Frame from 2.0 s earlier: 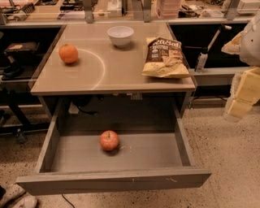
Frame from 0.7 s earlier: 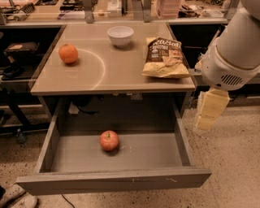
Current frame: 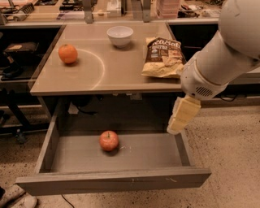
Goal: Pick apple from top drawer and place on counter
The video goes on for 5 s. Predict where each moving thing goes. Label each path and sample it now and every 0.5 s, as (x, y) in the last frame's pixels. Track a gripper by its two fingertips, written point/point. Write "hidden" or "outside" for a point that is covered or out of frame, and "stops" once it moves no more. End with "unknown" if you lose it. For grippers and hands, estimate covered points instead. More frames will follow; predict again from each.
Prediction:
robot gripper: (171, 131)/(178, 72) (160, 132)/(169, 77) (160, 133)/(169, 77) (146, 149)/(154, 95) (132, 160)/(139, 110) (124, 157)/(133, 110) (116, 155)/(127, 109) (111, 155)/(123, 111) (111, 157)/(123, 113) (105, 158)/(117, 116) (102, 160)/(114, 118)

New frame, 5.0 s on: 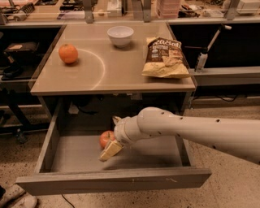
red apple: (109, 141) (109, 141) (109, 139) (109, 138) (108, 137) (104, 127) (102, 109) (102, 89) (104, 73) (102, 63) (102, 61)
robot gripper: (102, 160)/(114, 118) (103, 158)/(114, 121) (103, 152)/(112, 125) (103, 150)/(111, 127) (100, 150)/(109, 126) (95, 140)/(106, 114) (92, 124)/(105, 95) (93, 103)/(107, 76) (97, 87)/(110, 62) (96, 76)/(107, 53) (96, 73)/(107, 52)

